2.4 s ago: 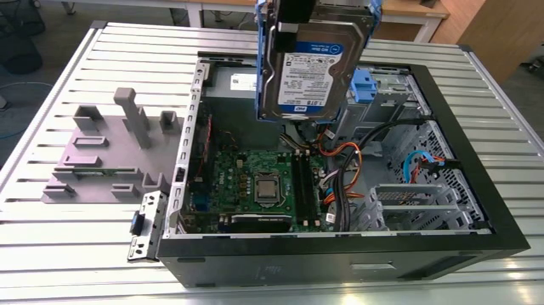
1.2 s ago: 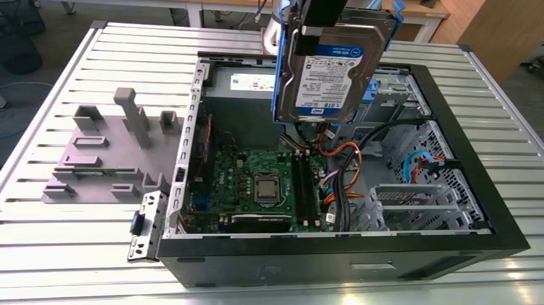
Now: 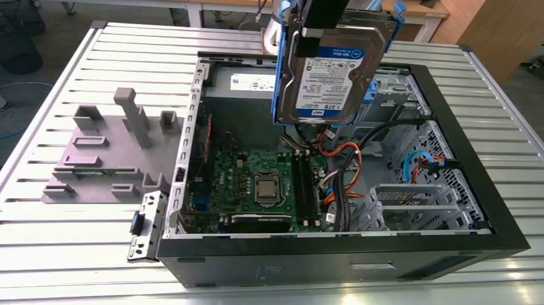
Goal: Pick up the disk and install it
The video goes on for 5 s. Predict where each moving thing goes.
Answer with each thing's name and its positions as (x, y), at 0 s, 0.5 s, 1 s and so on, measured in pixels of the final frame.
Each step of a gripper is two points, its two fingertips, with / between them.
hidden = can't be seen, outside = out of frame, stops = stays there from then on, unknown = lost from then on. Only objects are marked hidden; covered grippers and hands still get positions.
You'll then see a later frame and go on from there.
hard drive in blue caddy: (331, 68) (332, 71) (333, 73) (333, 75) (333, 75) (336, 79) (345, 85) (355, 87) (360, 92) (365, 98) (373, 101)
gripper: (303, 39)/(305, 55) (303, 43)/(306, 59) (304, 46)/(307, 61) (304, 46)/(307, 62) (304, 46)/(307, 62) (307, 51)/(310, 68) (316, 56)/(319, 73) (328, 59)/(332, 76) (333, 63)/(337, 80) (335, 70)/(340, 88) (340, 75)/(345, 93)

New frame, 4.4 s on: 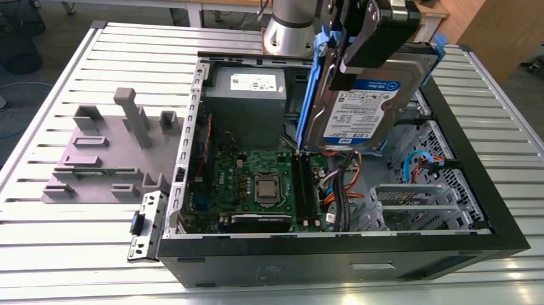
hard drive in blue caddy: (363, 97) (371, 100) (379, 103) (387, 105) (394, 110) (401, 115) (409, 120) (416, 124) (422, 132) (429, 139) (436, 147)
gripper: (335, 69)/(339, 87) (338, 74)/(344, 93) (352, 76)/(358, 95) (362, 77)/(368, 96) (364, 82)/(371, 101) (369, 88)/(376, 107) (384, 90)/(393, 109) (394, 94)/(403, 114) (401, 102)/(410, 122) (407, 112)/(416, 133) (415, 119)/(425, 140)

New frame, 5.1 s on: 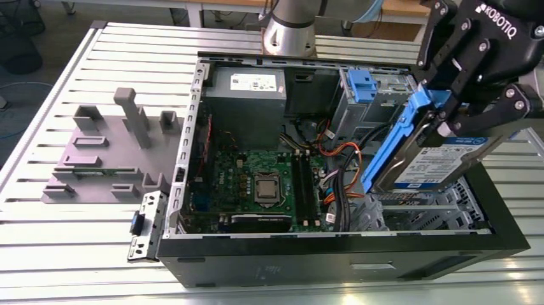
hard drive in blue caddy: (437, 148) (441, 152) (445, 155) (447, 158) (444, 162) (442, 164) (440, 165) (439, 167) (438, 168) (438, 168) (430, 177)
gripper: (418, 120)/(428, 141) (430, 124)/(441, 145) (438, 127)/(449, 148) (436, 131)/(446, 151) (436, 134)/(446, 154) (434, 136)/(444, 156) (433, 137)/(443, 157) stops

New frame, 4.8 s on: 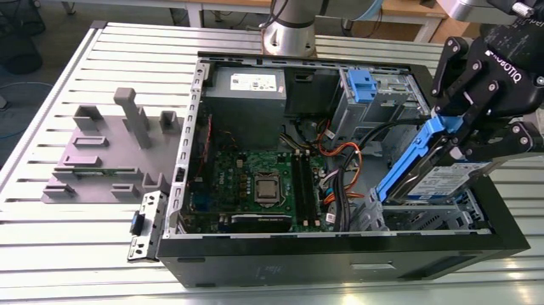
hard drive in blue caddy: (438, 168) (418, 190) (406, 203) stops
gripper: (431, 140)/(441, 160) (429, 137)/(442, 164) (426, 138)/(441, 168) (423, 143)/(436, 172) (419, 147)/(432, 177) (415, 152)/(427, 181) (411, 156)/(423, 185) (409, 165)/(417, 184) (409, 174)/(412, 181) stops

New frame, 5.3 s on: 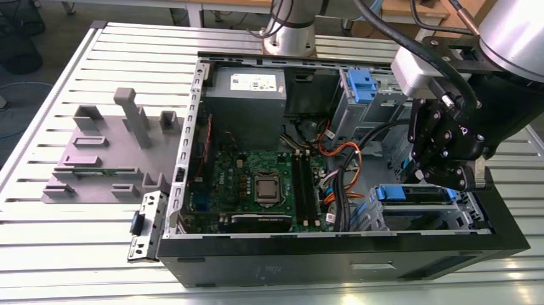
gripper: (410, 178)/(410, 179) (410, 178)/(410, 179) (416, 178)/(416, 179) (431, 178)/(431, 179) (447, 178)/(448, 179) (458, 178)/(458, 178) (459, 172)/(459, 173) (456, 164)/(457, 164) (456, 162)/(456, 162) (456, 161)/(457, 163) (452, 156)/(456, 165)

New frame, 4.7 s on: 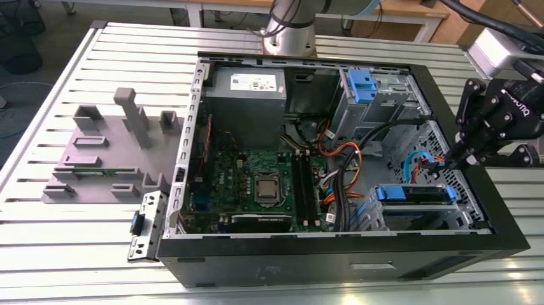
gripper: (454, 158)/(457, 164) (451, 155)/(455, 164) (449, 154)/(455, 164) (447, 153)/(454, 165) (446, 154)/(453, 167) (449, 160)/(453, 167) (453, 166)/(455, 171) (447, 167)/(450, 171) (445, 169)/(448, 173) (444, 173)/(447, 177) (441, 175)/(444, 179)

